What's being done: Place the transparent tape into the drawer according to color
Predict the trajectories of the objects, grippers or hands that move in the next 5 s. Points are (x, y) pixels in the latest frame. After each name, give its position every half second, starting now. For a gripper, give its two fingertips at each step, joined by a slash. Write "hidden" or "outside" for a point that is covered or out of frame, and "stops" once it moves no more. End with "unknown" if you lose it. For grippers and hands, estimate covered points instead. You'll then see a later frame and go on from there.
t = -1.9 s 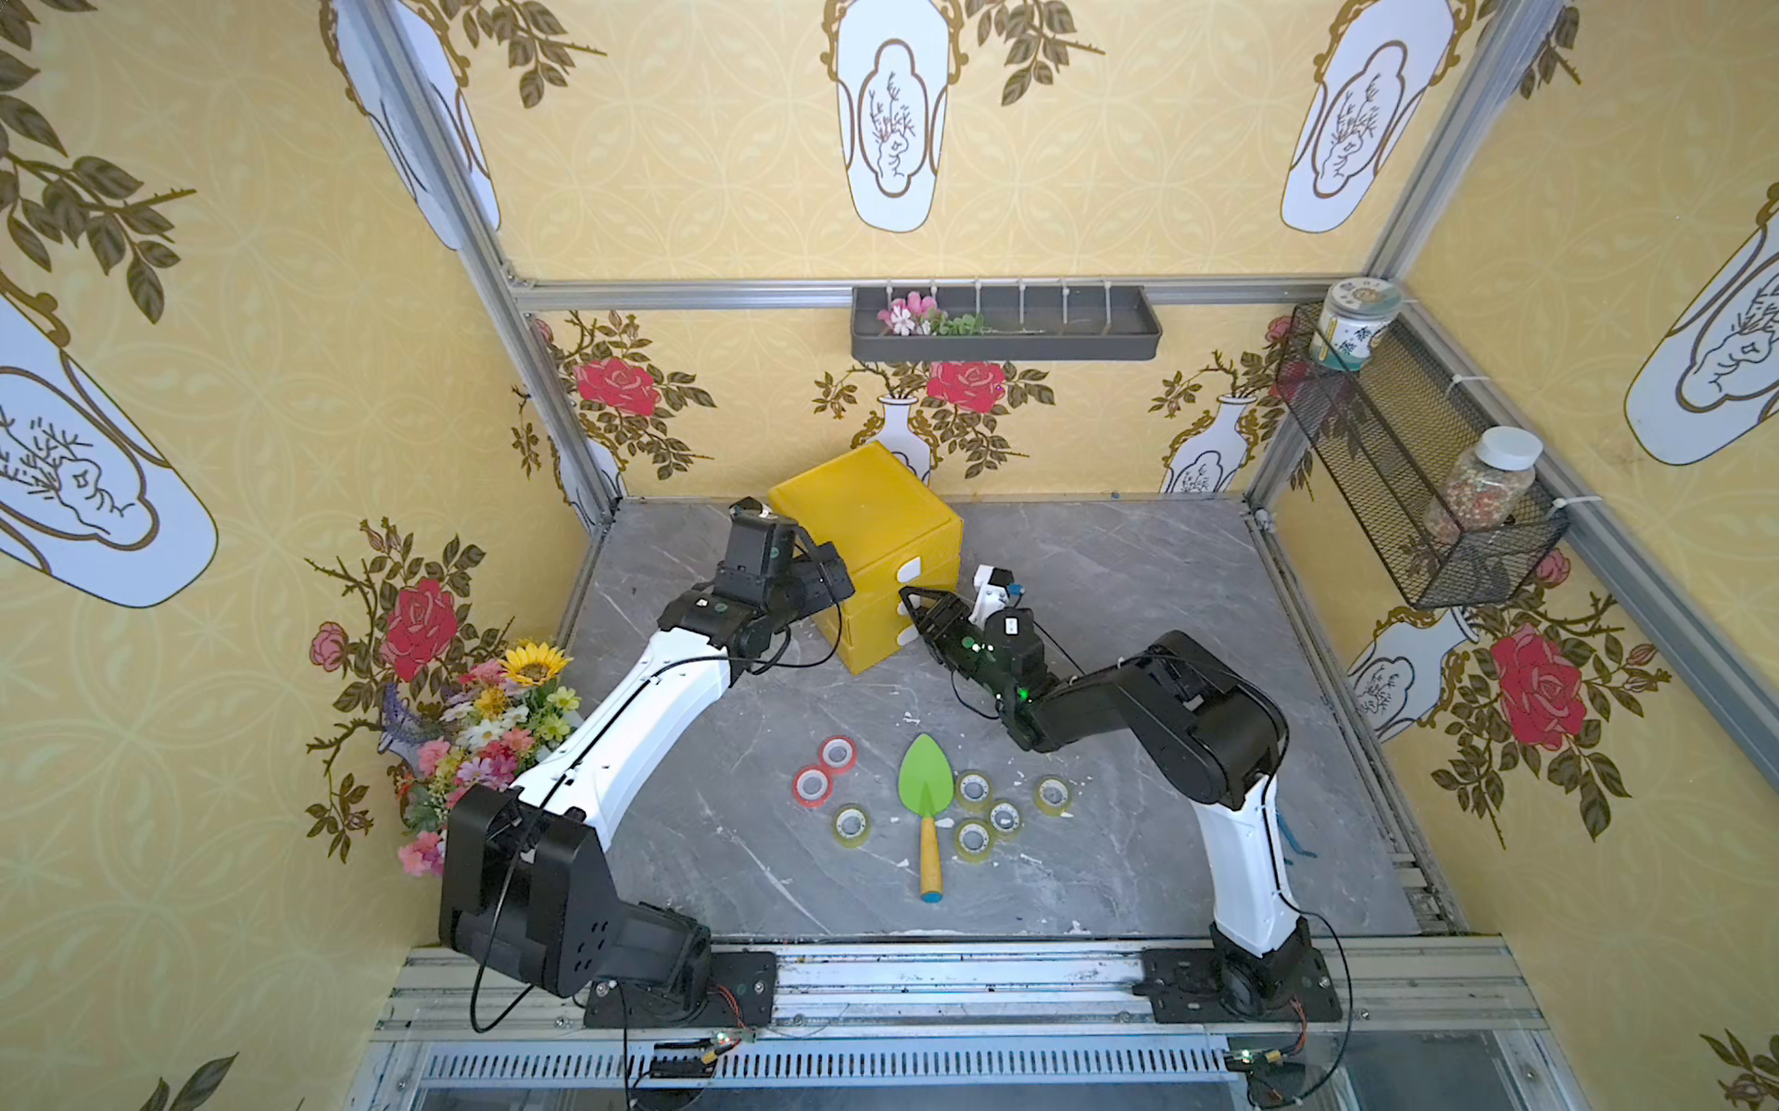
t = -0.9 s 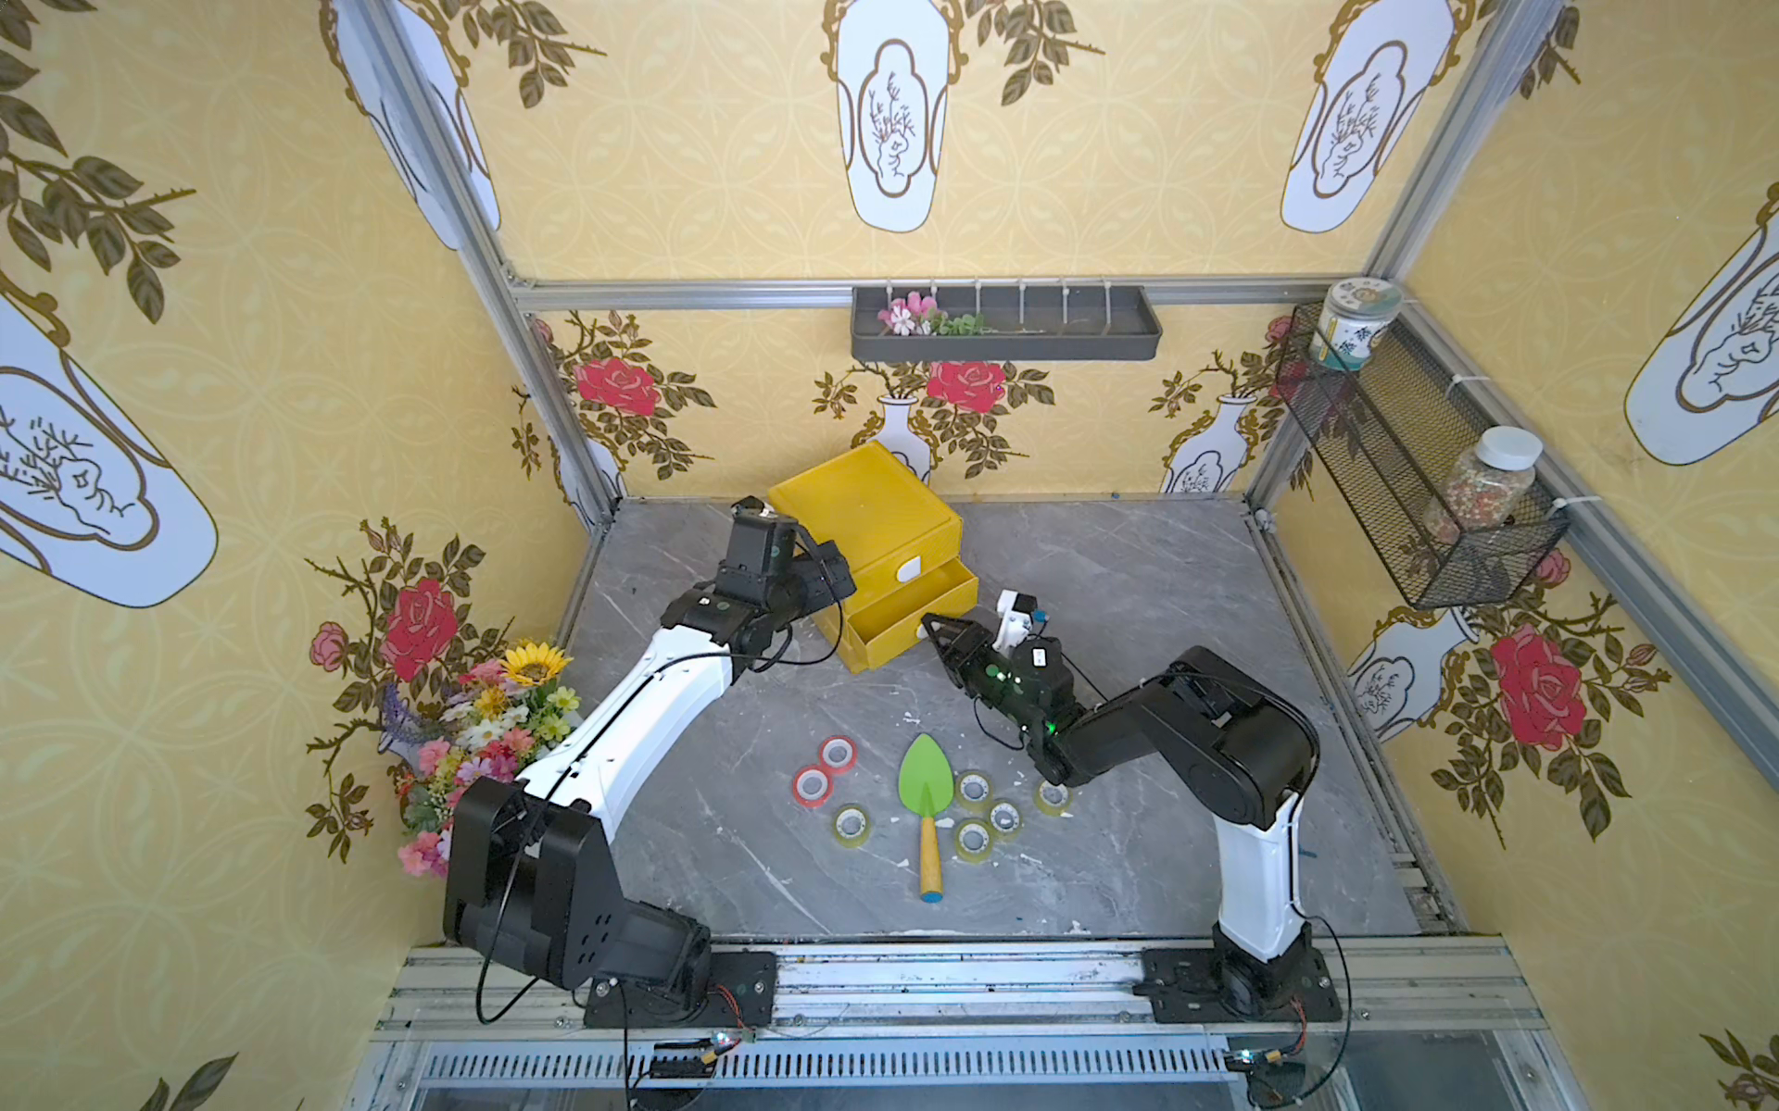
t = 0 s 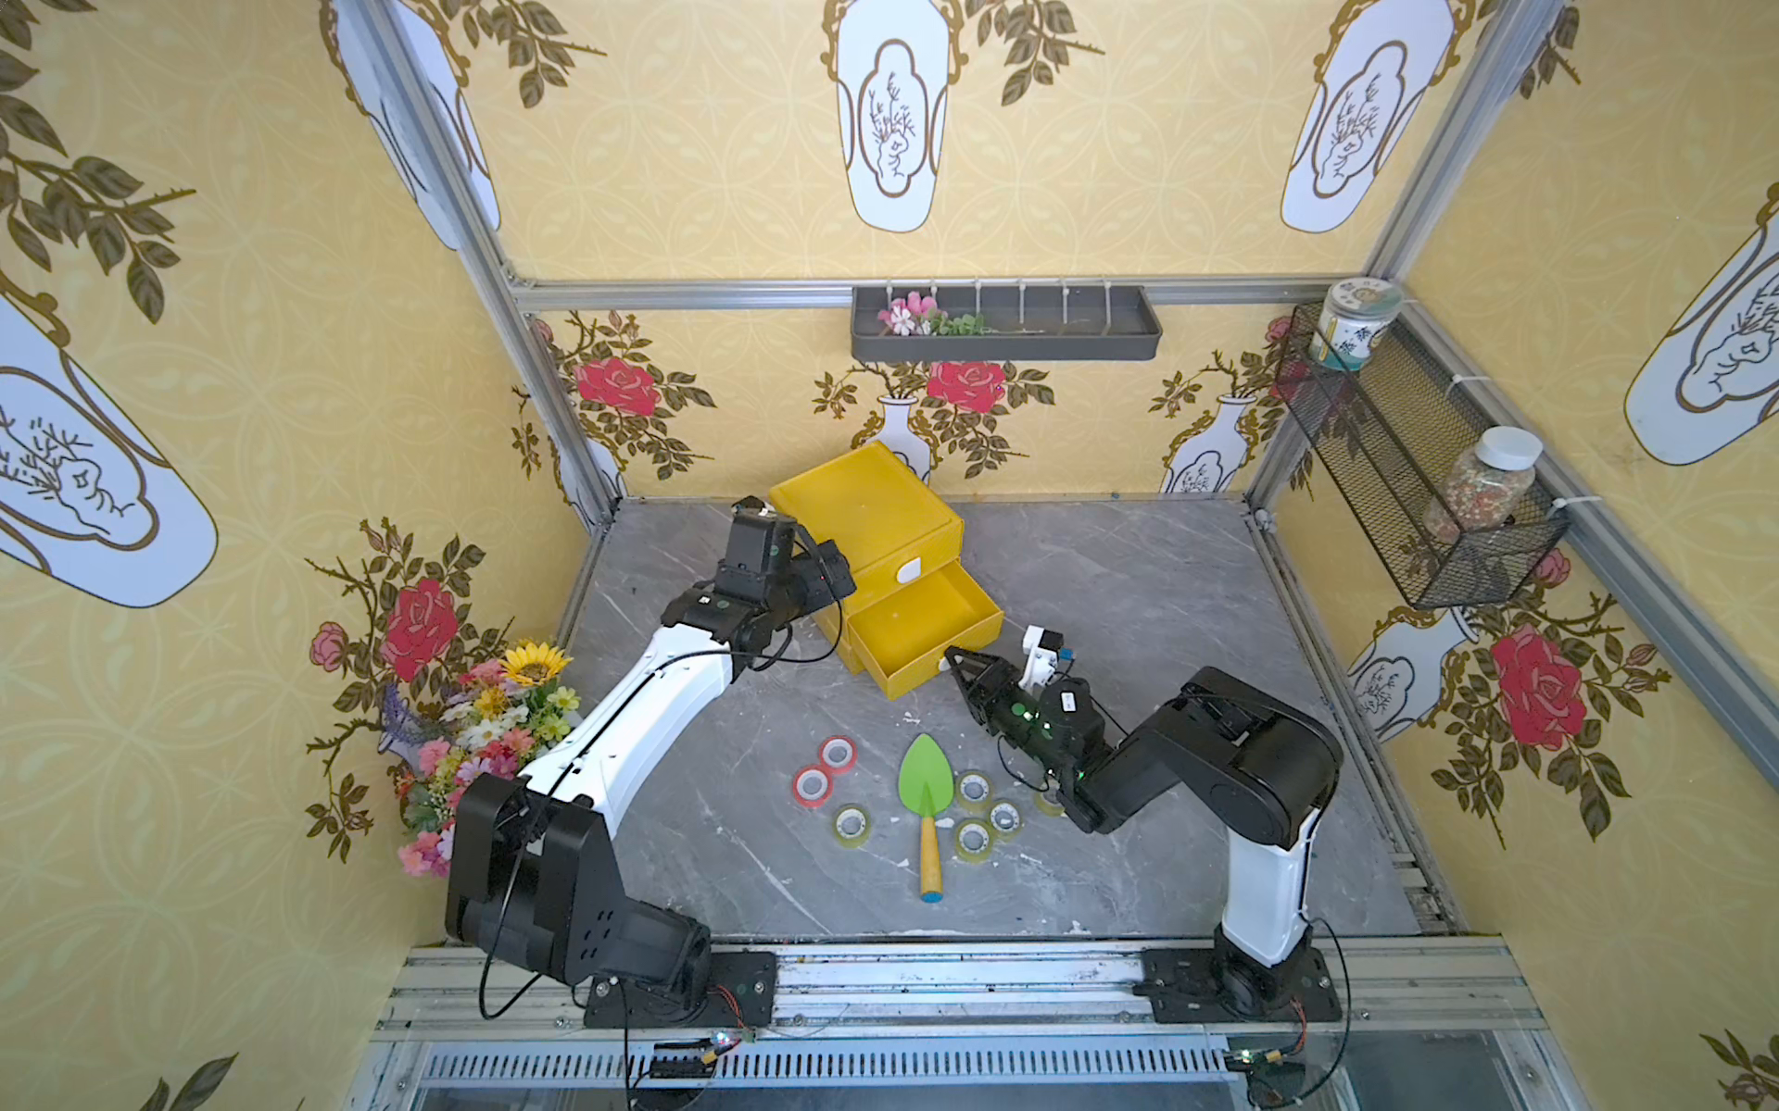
robot's left gripper: (782, 592)/(844, 564) (783, 592)/(845, 563) (783, 592)/(844, 563) (783, 599)/(844, 569) (774, 686)/(830, 648) (774, 760)/(828, 717) (782, 755)/(834, 713) (783, 755)/(835, 712) (785, 755)/(837, 712) stops
robot's right gripper: (949, 652)/(953, 664) (950, 656)/(958, 677) (974, 677)/(986, 699) (994, 706)/(1027, 721) (1014, 752)/(1058, 756) (1024, 782)/(1068, 784) (1032, 799)/(1075, 800) (1036, 797)/(1069, 798) (1012, 713)/(1044, 712) (943, 607)/(972, 603) (928, 617)/(960, 613)

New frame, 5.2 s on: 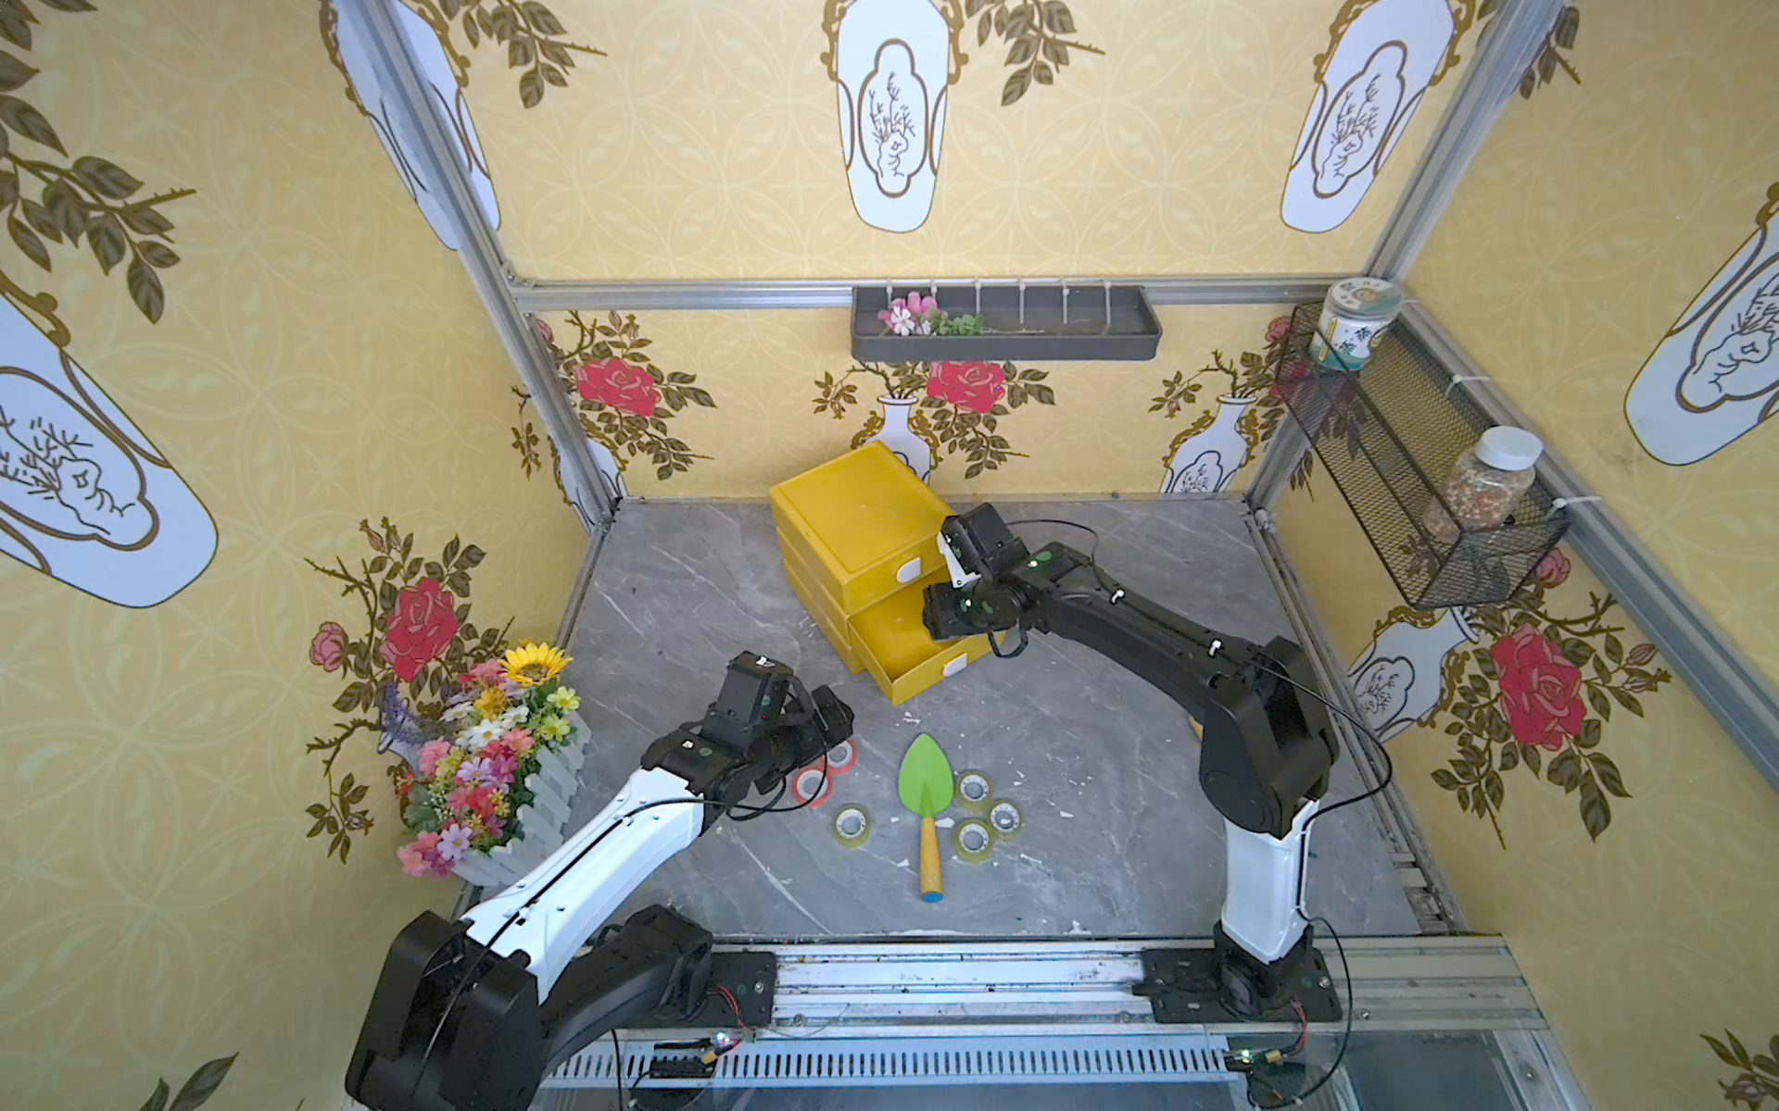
robot's left gripper: (796, 752)/(851, 714) (810, 748)/(869, 716) (869, 741)/(936, 731) (941, 773)/(999, 787) (963, 814)/(1016, 841) (959, 831)/(1009, 861) (959, 831)/(1000, 862) (959, 834)/(992, 859) (973, 808)/(1006, 832) (949, 754)/(984, 771) (915, 666)/(954, 672)
robot's right gripper: (925, 618)/(964, 612) (925, 605)/(972, 599) (975, 639)/(1021, 636) (1044, 687)/(1091, 694) stops

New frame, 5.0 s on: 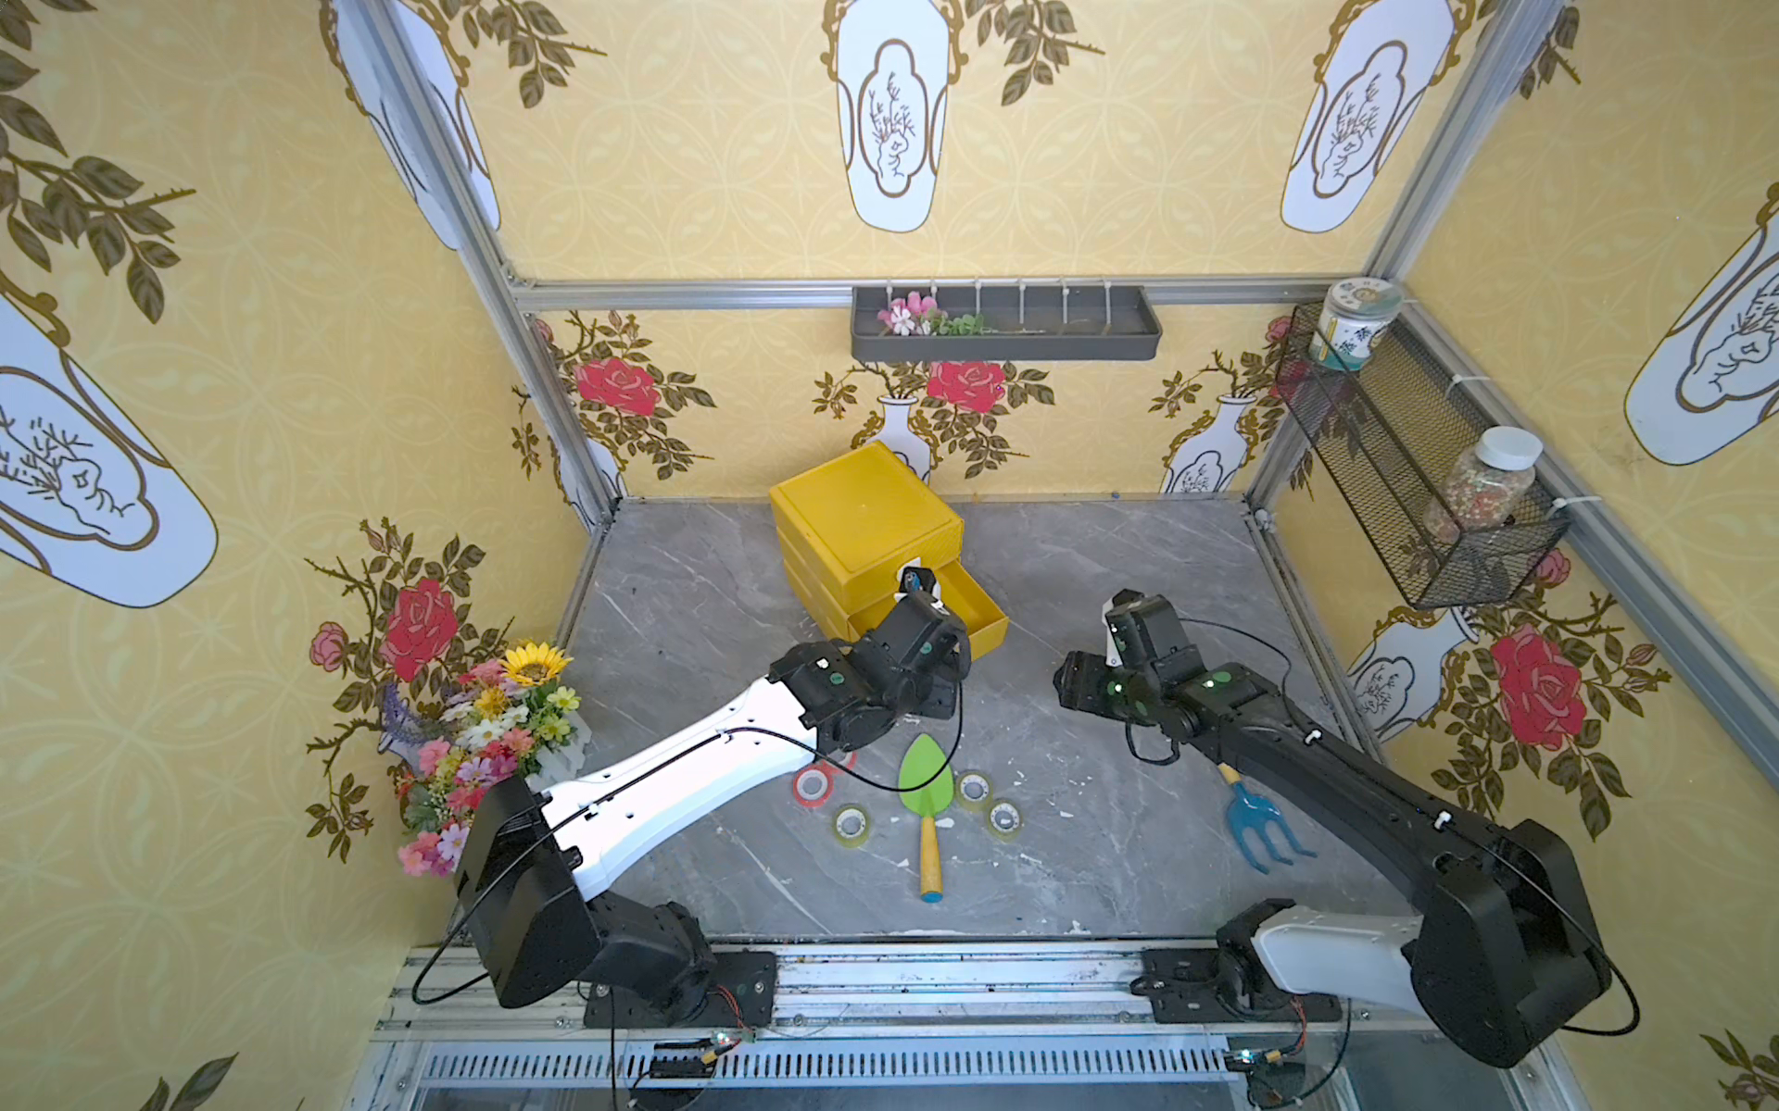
robot's left gripper: (915, 666)/(954, 672) (880, 625)/(919, 622) (885, 646)/(925, 643) (880, 631)/(936, 626) (850, 661)/(921, 650) (821, 718)/(891, 701) (817, 725)/(886, 708) stops
robot's right gripper: (1056, 679)/(1101, 689) (1054, 680)/(1099, 690) (1052, 682)/(1097, 692) (1051, 682)/(1099, 692) (1048, 697)/(1095, 706) (1021, 740)/(1070, 741) (985, 807)/(1031, 792) (986, 831)/(1030, 810) (986, 831)/(1024, 811) (991, 829)/(1019, 814) (986, 778)/(1014, 767)

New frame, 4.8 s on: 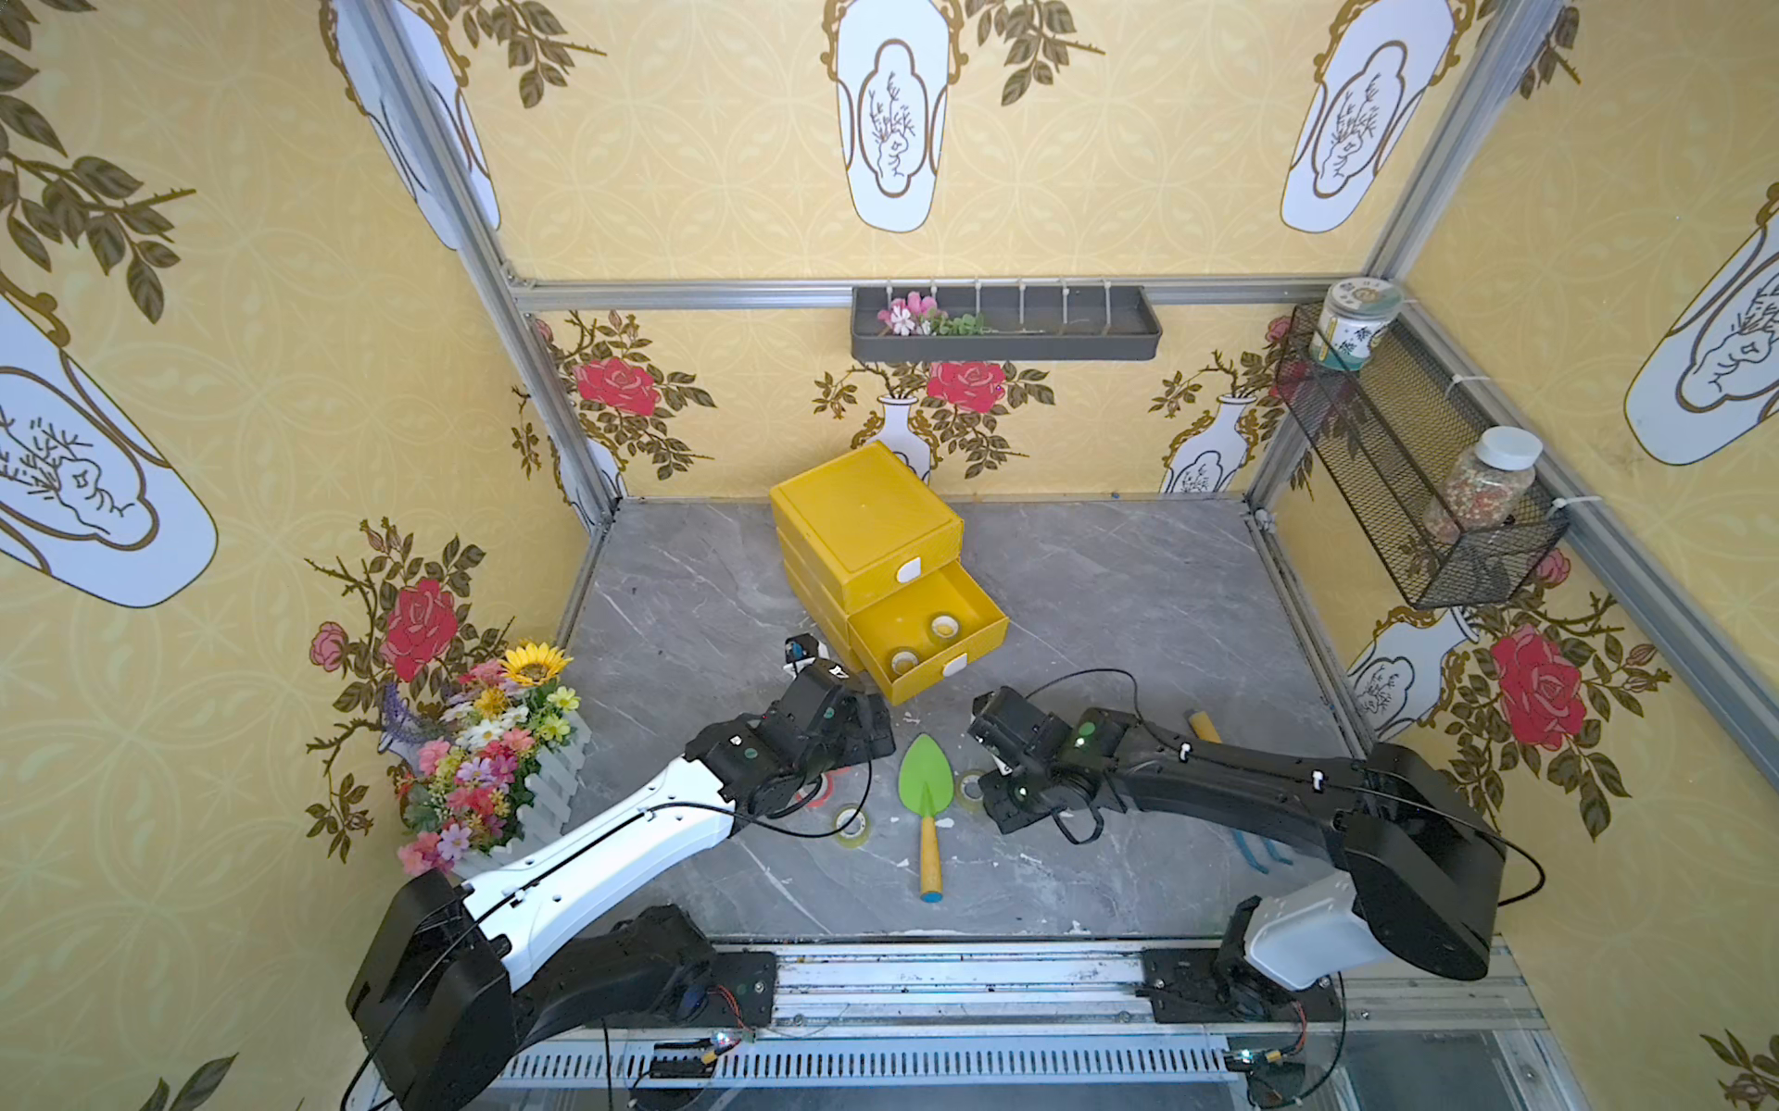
robot's left gripper: (817, 732)/(887, 715) (819, 734)/(889, 718) (820, 738)/(889, 722) (820, 743)/(888, 725) (820, 760)/(888, 740) (829, 819)/(888, 806) (832, 824)/(878, 816) (834, 828)/(878, 822) (859, 826)/(894, 822) (866, 767)/(901, 764) (852, 810)/(887, 808)
robot's right gripper: (988, 809)/(1016, 795) (975, 675)/(1003, 667) (938, 604)/(964, 598) (933, 611)/(972, 600) (944, 615)/(990, 604) (965, 660)/(1011, 651) stops

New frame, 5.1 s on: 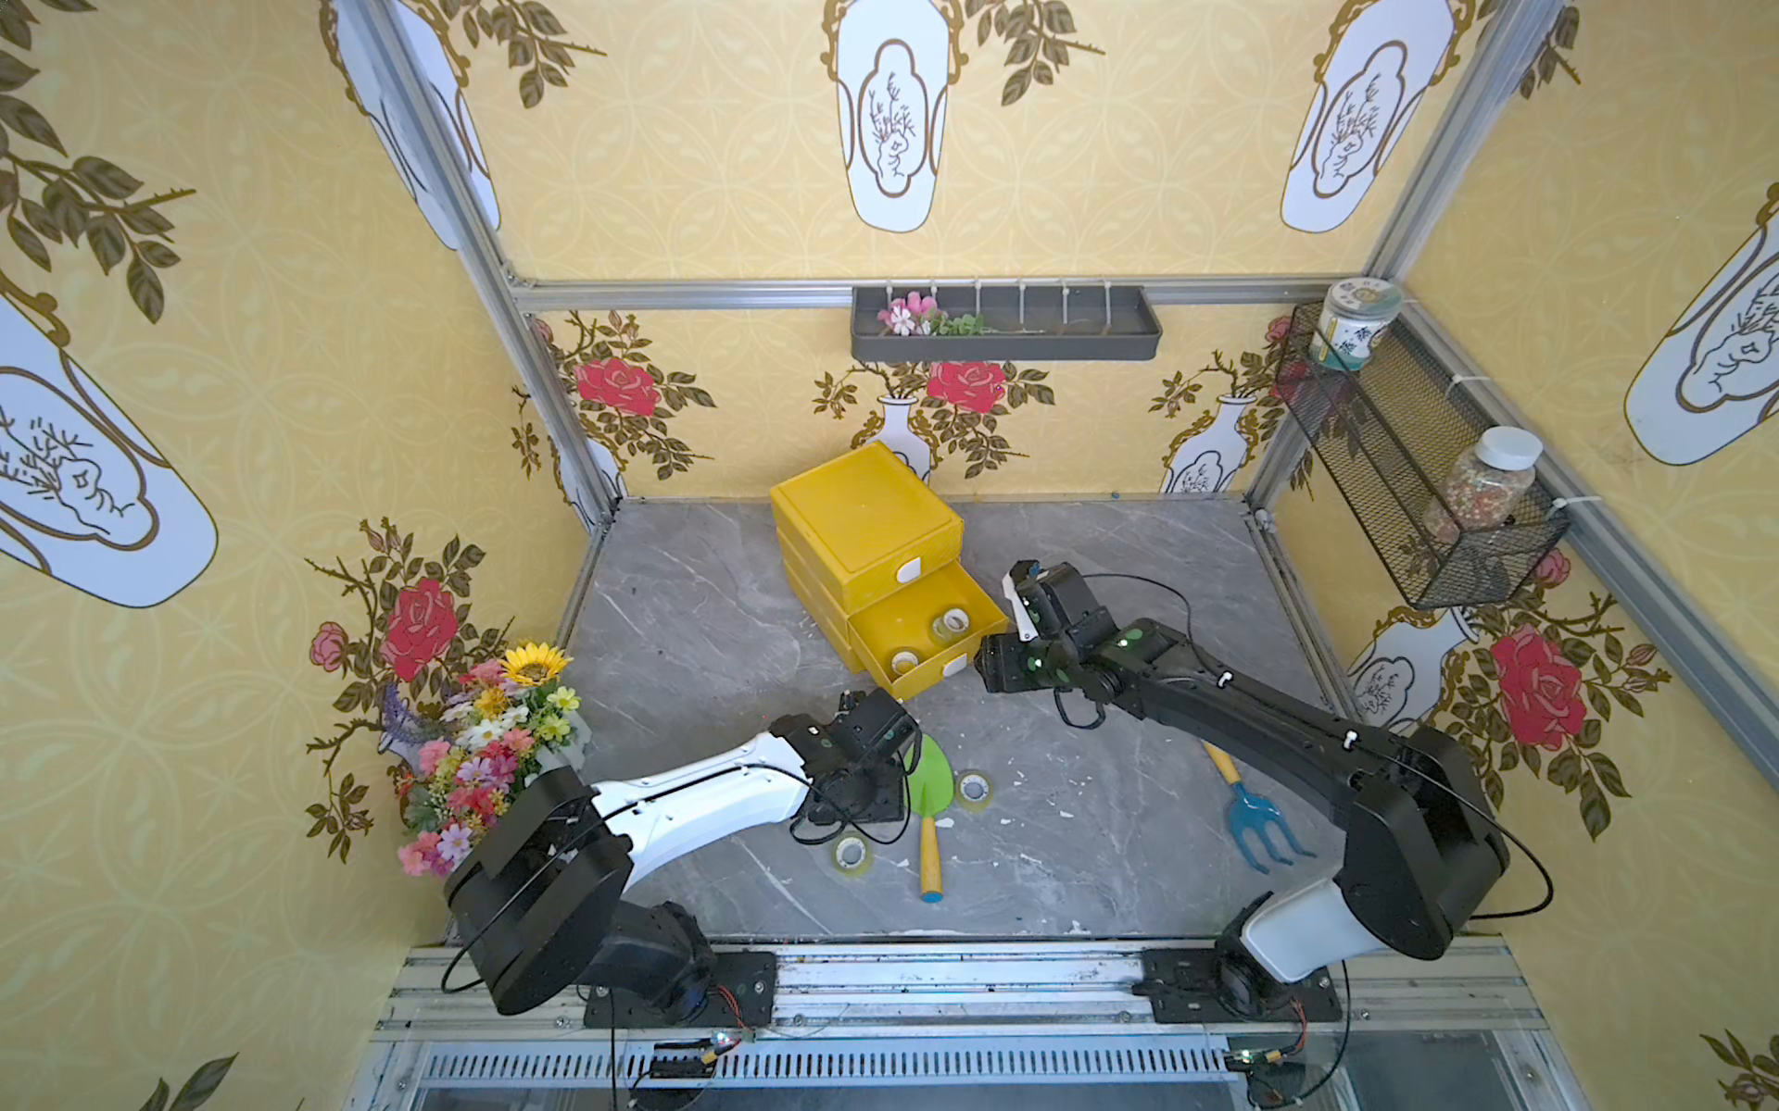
yellow tape roll: (851, 853) hidden hidden hidden hidden hidden hidden hidden (909, 636) stops
robot's left gripper: (849, 804)/(895, 801) (829, 857)/(895, 857) (824, 864)/(880, 860) (831, 855)/(868, 853) (850, 744)/(887, 736) (878, 635)/(913, 629) (887, 637)/(922, 634) (884, 634)/(933, 630) (850, 659)/(921, 647) (834, 692)/(904, 678) (835, 694)/(906, 679)
robot's right gripper: (976, 662)/(1023, 657) (977, 664)/(1023, 659) (978, 663)/(1024, 659) (979, 663)/(1025, 659) (980, 662)/(1026, 658) (983, 662)/(1029, 659) (985, 669)/(1031, 665) (977, 693)/(1025, 688) (957, 779)/(1006, 762) (955, 803)/(1002, 784) (970, 796)/(1005, 783)

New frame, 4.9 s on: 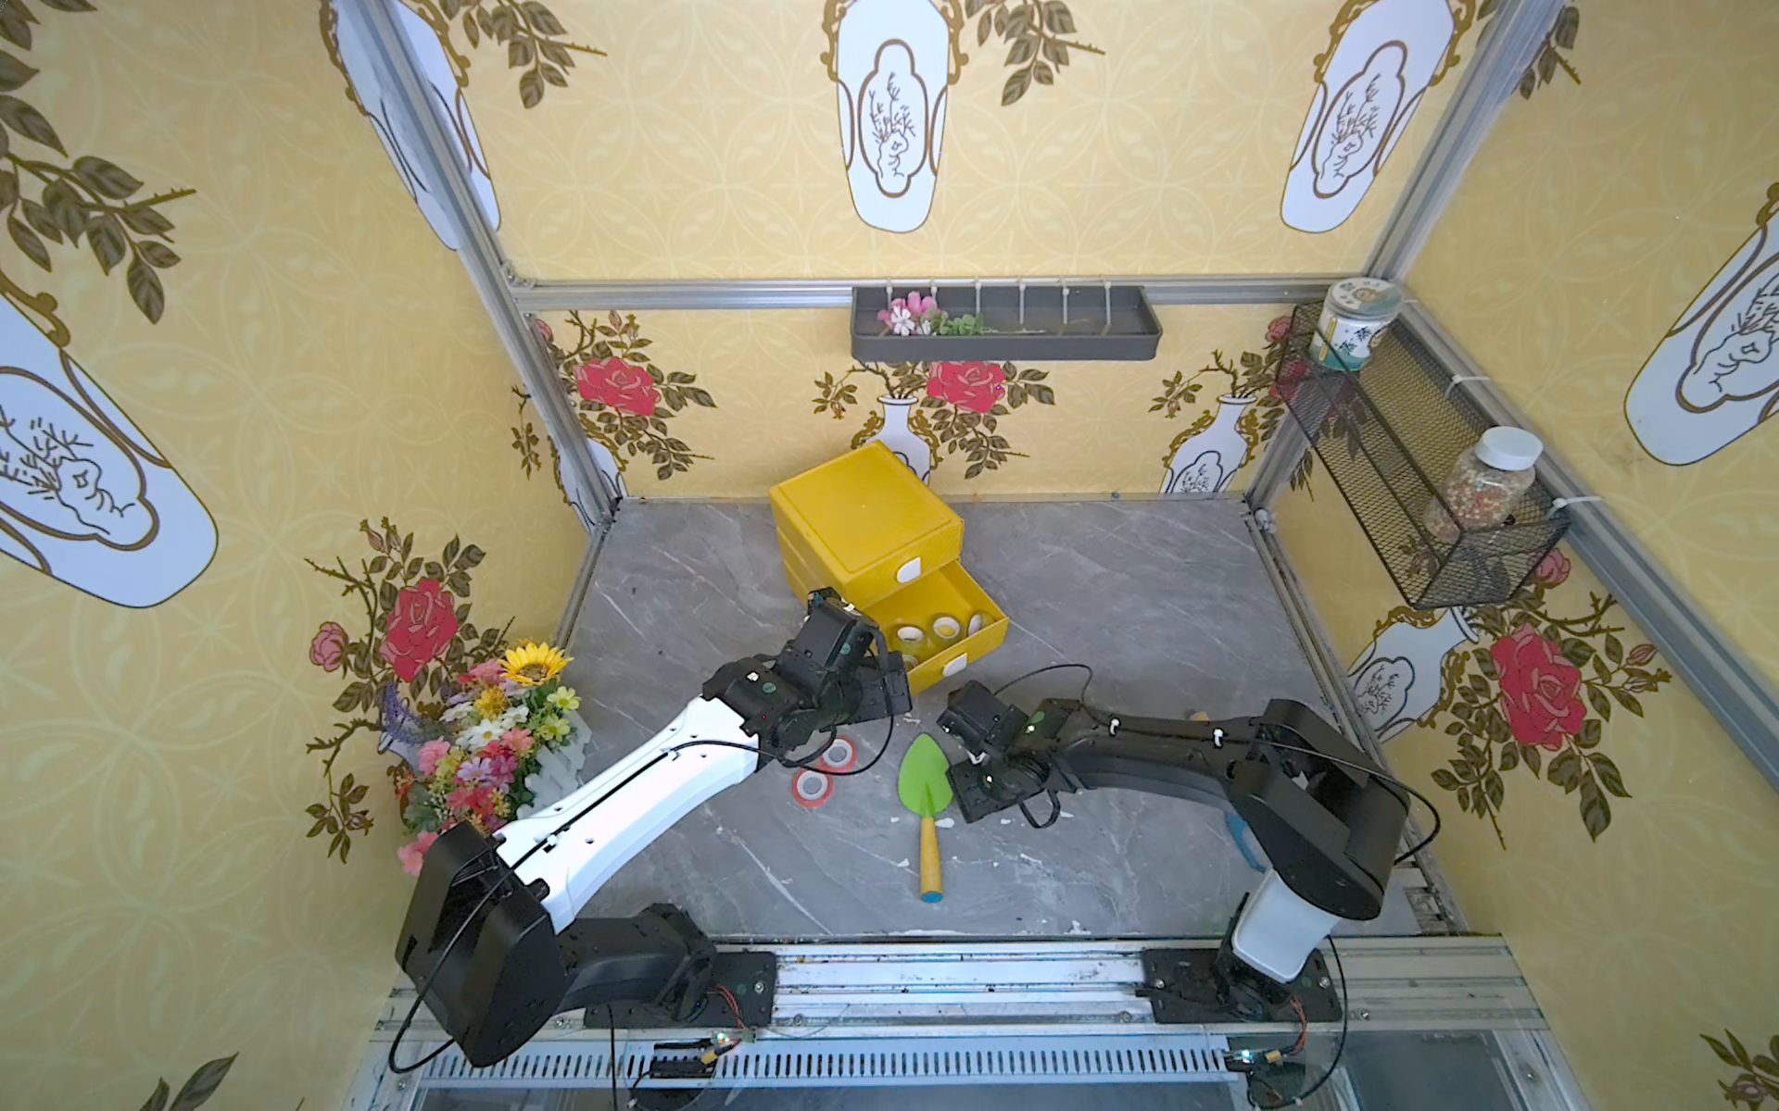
yellow drawer: (926, 633) (926, 633) (926, 633) (926, 633) (926, 633) (926, 633) (926, 633) (902, 613) (881, 597) stops
robot's left gripper: (834, 694)/(905, 680) (831, 705)/(901, 691) (819, 725)/(889, 709) (810, 732)/(880, 714) (806, 740)/(876, 721) (796, 650)/(863, 623) (786, 570)/(839, 542) (794, 570)/(844, 545) stops
robot's right gripper: (961, 800)/(999, 784) (1005, 756)/(1038, 750) (975, 637)/(1008, 630) (915, 616)/(946, 607) (910, 613)/(958, 601) (937, 630)/(984, 620) (950, 673)/(985, 669) (911, 630)/(943, 628) (891, 614)/(922, 616) (905, 628)/(938, 638) (904, 635)/(924, 653)

